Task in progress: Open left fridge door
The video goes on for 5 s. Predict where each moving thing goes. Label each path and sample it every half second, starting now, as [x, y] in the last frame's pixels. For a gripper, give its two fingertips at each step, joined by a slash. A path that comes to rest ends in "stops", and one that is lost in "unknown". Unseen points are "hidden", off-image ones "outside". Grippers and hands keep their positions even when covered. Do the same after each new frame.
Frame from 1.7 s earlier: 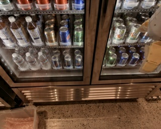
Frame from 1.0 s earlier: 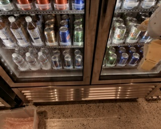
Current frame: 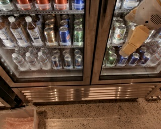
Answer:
robot gripper: [122, 54]/[126, 18] [118, 53]/[123, 18] [107, 49]/[113, 13] [98, 44]/[105, 8] [98, 44]/[107, 8] [95, 40]/[105, 4] [93, 37]/[104, 3] [88, 36]/[99, 4] [85, 36]/[98, 6] [83, 37]/[97, 7] [82, 38]/[96, 8]

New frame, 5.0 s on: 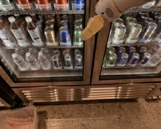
robot gripper: [82, 38]/[96, 8] [83, 38]/[96, 8] [84, 39]/[96, 9] [84, 39]/[96, 9] [84, 38]/[96, 8] [84, 37]/[96, 8] [85, 31]/[94, 12] [86, 26]/[92, 16] [87, 24]/[91, 19] stops

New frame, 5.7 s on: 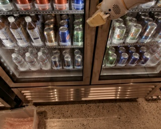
robot gripper: [88, 22]/[92, 17] [88, 21]/[92, 17] [89, 21]/[92, 16] [89, 21]/[92, 16] [89, 20]/[93, 16] [89, 20]/[93, 15] [89, 20]/[93, 15] [89, 19]/[93, 15] stops

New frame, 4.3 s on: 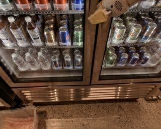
robot gripper: [89, 19]/[93, 15] [89, 19]/[93, 14] [88, 18]/[92, 14] [86, 18]/[90, 13] [86, 18]/[89, 13] [86, 19]/[89, 14] [85, 22]/[89, 16] [85, 21]/[89, 15] [84, 22]/[88, 16] stops

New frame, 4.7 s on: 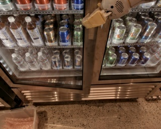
glass fridge door with steel frame: [49, 45] [49, 45] [49, 45] [49, 45] [49, 45] [49, 45] [49, 45] [49, 45] [49, 47] [49, 47] [49, 48]
robot gripper: [83, 22]/[88, 16] [83, 24]/[87, 17] [84, 25]/[87, 19] [86, 28]/[89, 19] [89, 34]/[97, 17] [91, 36]/[99, 16] [93, 38]/[101, 15] [93, 39]/[101, 17] [90, 36]/[96, 23] [92, 32]/[95, 24] [93, 31]/[95, 25]

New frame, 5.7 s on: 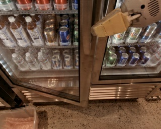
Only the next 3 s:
glass fridge door with steel frame: [49, 49] [48, 49] [48, 50] [48, 52] [44, 56] [33, 70] [10, 101]
robot gripper: [93, 31]/[95, 26] [93, 34]/[95, 29] [95, 38]/[97, 33] [122, 51]/[122, 47] [129, 46]/[129, 41] [129, 42]/[127, 37] [132, 43]/[125, 36]

